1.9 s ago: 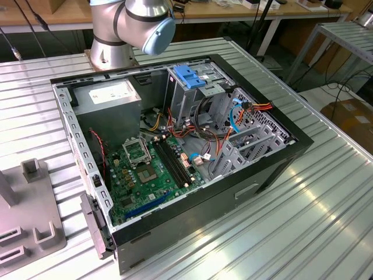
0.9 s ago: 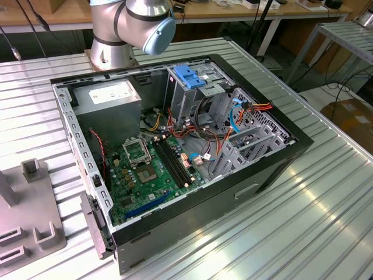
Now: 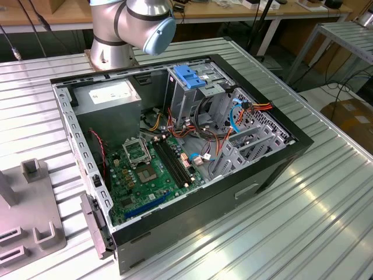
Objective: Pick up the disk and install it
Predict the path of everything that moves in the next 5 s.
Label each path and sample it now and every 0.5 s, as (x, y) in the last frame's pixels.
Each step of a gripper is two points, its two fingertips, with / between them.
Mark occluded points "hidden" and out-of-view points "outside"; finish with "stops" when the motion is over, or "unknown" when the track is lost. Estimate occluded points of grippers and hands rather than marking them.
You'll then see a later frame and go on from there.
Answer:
hard disk in blue caddy: hidden hidden hidden (3, 92) (4, 84) (5, 75) (7, 67) (9, 65) (11, 65) (14, 64) (16, 64)

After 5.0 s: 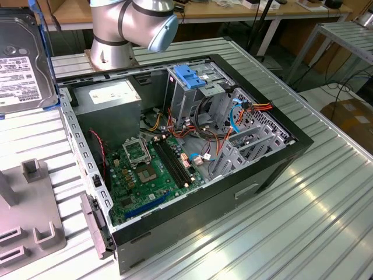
hard disk in blue caddy: (16, 64) (25, 64) (33, 63) (42, 63) (48, 63) (55, 62) (63, 62) (73, 61) (83, 62) (92, 62) (101, 63)
gripper: outside outside outside (7, 43)/(10, 55) (19, 43)/(22, 55) (30, 42)/(34, 54) (41, 42)/(45, 54) (52, 41)/(56, 53) (60, 41)/(65, 52) (69, 42)/(74, 53) (77, 44)/(83, 55)

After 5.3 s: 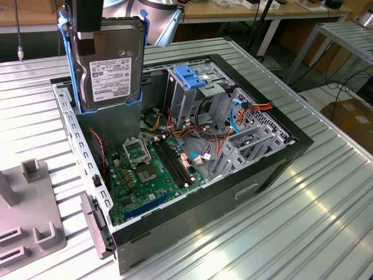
hard disk in blue caddy: (107, 63) (118, 62) (126, 62) (129, 62) (130, 62) (130, 63) (131, 64) (133, 66) (135, 68) (138, 70) (145, 71)
gripper: (85, 44)/(91, 55) (99, 43)/(105, 54) (109, 43)/(115, 53) (110, 43)/(117, 53) (111, 43)/(117, 53) (111, 43)/(117, 54) (112, 44)/(119, 55) (113, 45)/(119, 56) (114, 47)/(121, 58) (117, 51)/(124, 62) (125, 52)/(132, 62)

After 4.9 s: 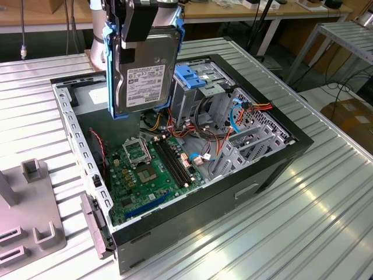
hard disk in blue caddy: (142, 71) (154, 70) (164, 68) (171, 68) (175, 68) (182, 75) (189, 81) (197, 85) (205, 89) (213, 93) (221, 97)
gripper: (122, 51)/(129, 62) (134, 51)/(142, 62) (147, 50)/(155, 60) (156, 49)/(163, 59) (160, 50)/(168, 60) (166, 56)/(174, 67) (173, 64)/(182, 75) (181, 71)/(190, 83) (190, 76)/(199, 88) (202, 77)/(212, 89) (211, 78)/(221, 90)

